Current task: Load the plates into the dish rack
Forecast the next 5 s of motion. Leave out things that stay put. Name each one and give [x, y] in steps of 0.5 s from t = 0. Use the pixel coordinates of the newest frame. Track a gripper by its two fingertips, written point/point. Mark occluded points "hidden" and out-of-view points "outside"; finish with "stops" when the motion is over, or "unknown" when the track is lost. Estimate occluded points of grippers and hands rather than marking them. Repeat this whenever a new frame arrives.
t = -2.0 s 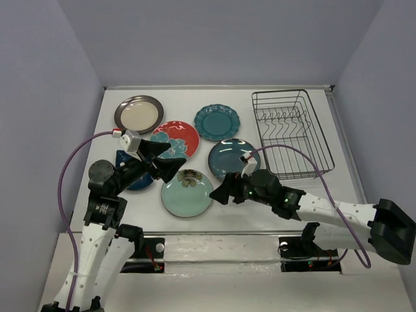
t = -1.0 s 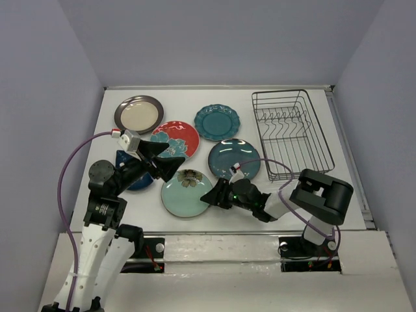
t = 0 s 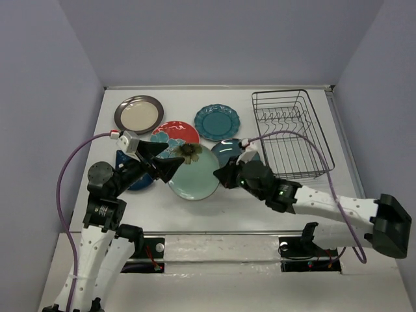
light green flower plate: [193, 172] [296, 84] [321, 94] [311, 101] [314, 95] [317, 92] [312, 104] [308, 113] stops
robot's left gripper: [168, 144]/[184, 156] [171, 147]/[185, 162] [182, 157]/[194, 176] [184, 159]/[195, 179] [184, 158]/[195, 178] [184, 159]/[195, 178] [184, 159]/[195, 178] [183, 158]/[194, 178] [167, 148]/[185, 158] [122, 146]/[144, 139] [118, 147]/[140, 138]
robot's right gripper: [216, 169]/[216, 169] [313, 96]/[313, 96] [339, 97]/[339, 97] [331, 100]/[331, 100] [328, 100]/[328, 100] [338, 86]/[338, 86] [332, 99]/[332, 99] [318, 108]/[331, 108] [282, 83]/[302, 88] [173, 168]/[187, 166] [146, 174]/[158, 173]

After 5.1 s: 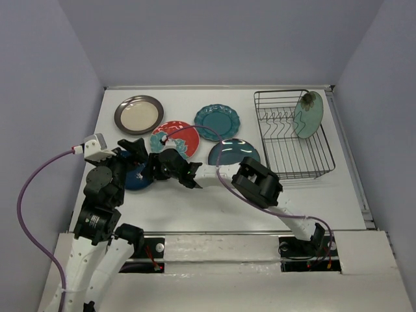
dark blue leaf-shaped plate: [135, 171] [135, 177] [186, 162] [283, 98] hidden [305, 101] [301, 106] [302, 107] [306, 109] [303, 112] [302, 113]
robot's left gripper: [120, 147]/[142, 138] [123, 147]/[145, 140] [126, 146]/[148, 141] [140, 147]/[161, 150] [145, 149]/[165, 156] [146, 149]/[166, 156] [148, 149]/[168, 156] [149, 148]/[169, 155] [149, 148]/[169, 155] [150, 148]/[170, 154] [156, 148]/[177, 152]
robot's right gripper: [142, 173]/[153, 172] [146, 174]/[146, 174] [187, 161]/[187, 161] [325, 101]/[325, 101] [322, 95]/[323, 95] [316, 95]/[316, 95] [311, 100]/[311, 100] [312, 99]/[312, 98] [316, 102]/[316, 102] [313, 109]/[313, 109] [307, 116]/[308, 116]

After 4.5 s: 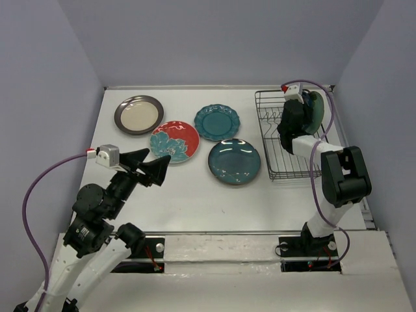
dark blue leaf-shaped plate: [303, 112] [302, 113] [299, 115] [296, 118] stops
glossy dark teal round plate: [234, 161] [234, 161] [234, 161] [234, 161] [235, 161] [232, 162] [217, 164] [214, 157] [218, 160] [222, 160] [253, 123]
robot's left gripper: [150, 148]/[170, 154] [156, 148]/[177, 152] [168, 150]/[188, 154] [191, 167]/[208, 165] [202, 171]/[215, 166] [218, 159]/[219, 159] [192, 163]/[192, 163] [190, 155]/[191, 155] [195, 156]/[196, 156] [192, 152]/[203, 151] [159, 135]/[180, 137]
robot's right gripper: [313, 109]/[313, 109] [307, 116]/[308, 116] [294, 112]/[311, 113] [286, 103]/[306, 107] [269, 135]/[284, 136] [264, 142]/[279, 143] [257, 146]/[270, 145] [238, 157]/[250, 152] [236, 158]/[248, 154] [236, 158]/[236, 158] [267, 122]/[268, 122]

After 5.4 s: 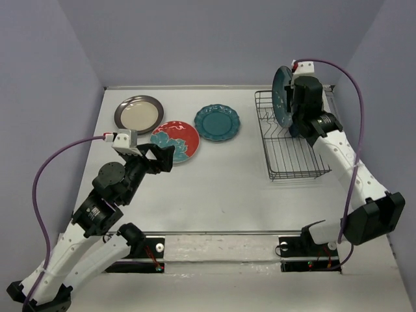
glossy dark teal round plate: [283, 97] hidden hidden [291, 114] stops
robot's left gripper: [150, 144]/[174, 146] [150, 144]/[174, 147] [150, 144]/[173, 147] [151, 144]/[174, 147] [159, 147]/[182, 148] [171, 147]/[191, 143] [149, 170]/[161, 156] [153, 160]/[158, 150] [157, 154]/[157, 152] [154, 159]/[154, 159] [152, 155]/[153, 155]
robot's right gripper: [298, 95]/[299, 95] [299, 93]/[300, 92] [302, 95]/[303, 94] [297, 111]/[298, 111] [289, 113]/[303, 115] [290, 92]/[311, 96] [250, 135]/[265, 134] [245, 139]/[258, 137] [239, 141]/[252, 139] [232, 142]/[245, 139] [216, 151]/[229, 148]

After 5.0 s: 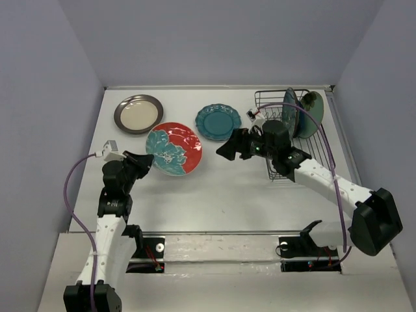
red plate with teal flower: [174, 149] [192, 153] [206, 159] [234, 139] [269, 102] [280, 98] hidden hidden hidden [285, 114] [285, 114]
robot's left gripper: [151, 155]/[151, 155] [167, 156]/[167, 156] [181, 154]/[181, 154] [173, 136]/[186, 138] [160, 144]/[178, 147] [163, 147]/[181, 151] [164, 149]/[183, 152] [163, 149]/[182, 152] [165, 151]/[184, 152] [174, 147]/[190, 141] [184, 138]/[196, 130]
robot's right gripper: [217, 151]/[230, 148] [215, 153]/[229, 149] [216, 157]/[221, 155] [241, 144]/[242, 144] [284, 97]/[287, 97] [287, 97]/[290, 97] [290, 97]/[293, 96] [288, 107]/[290, 106] [284, 110]/[295, 110] [283, 93]/[300, 94] [259, 119]/[274, 118]

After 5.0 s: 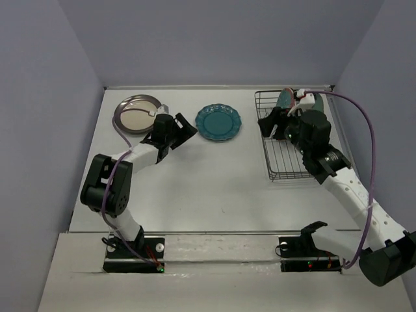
teal scalloped plate: [218, 122] [218, 122] [218, 122] [209, 132] [206, 131] [207, 123] [208, 128] [215, 138] [221, 138] [257, 115] [280, 103]
robot's left gripper: [184, 138]/[196, 130] [195, 129]/[203, 123] [202, 123]/[203, 122] [191, 129]/[191, 129] [185, 130]/[185, 130] [181, 122]/[182, 122] [183, 126]/[183, 126] [191, 132]/[191, 132] [189, 134]/[196, 130] [171, 133]/[186, 133] [158, 137]/[177, 139]
robot's right gripper: [259, 119]/[274, 118] [251, 139]/[264, 138] [248, 139]/[260, 138] [241, 140]/[254, 139] [230, 146]/[244, 148] [226, 143]/[239, 144] [235, 157]/[246, 152] [228, 147]/[239, 144] [235, 143]/[236, 143] [273, 119]/[275, 119] [294, 101]/[296, 101]

